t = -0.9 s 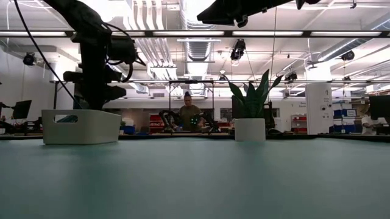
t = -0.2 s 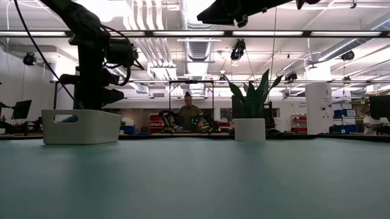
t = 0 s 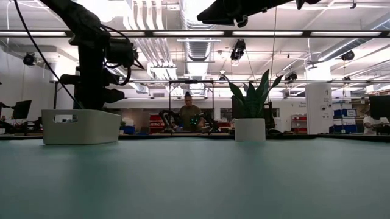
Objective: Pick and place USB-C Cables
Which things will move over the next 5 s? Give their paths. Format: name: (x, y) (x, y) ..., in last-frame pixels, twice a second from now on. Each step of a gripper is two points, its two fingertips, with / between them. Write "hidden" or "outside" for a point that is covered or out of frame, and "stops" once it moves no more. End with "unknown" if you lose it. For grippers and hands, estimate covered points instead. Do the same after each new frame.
robot's left gripper: (93, 112)/(96, 114) (93, 112)/(99, 114) (97, 104)/(103, 103) (103, 88)/(105, 87) (91, 69)/(91, 69) (91, 58)/(91, 58) (78, 68)/(78, 68) (76, 58)/(76, 58) (78, 52)/(78, 52) stops
robot's right gripper: (198, 18)/(202, 21) (198, 18)/(202, 21) (198, 19)/(202, 21) (198, 20)/(202, 22) (201, 20)/(203, 21) (203, 17)/(203, 18) (211, 25)/(211, 25) (231, 33)/(231, 34) (264, 34)/(263, 34) (282, 40)/(282, 40) (286, 30)/(286, 30)

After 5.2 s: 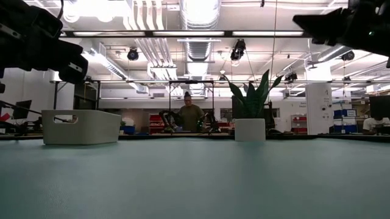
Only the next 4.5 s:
robot's left gripper: (79, 53)/(79, 53) (80, 58)/(80, 58) (81, 64)/(81, 64) stops
robot's right gripper: (293, 19)/(292, 19) (306, 12)/(306, 13) (310, 15)/(309, 15) stops

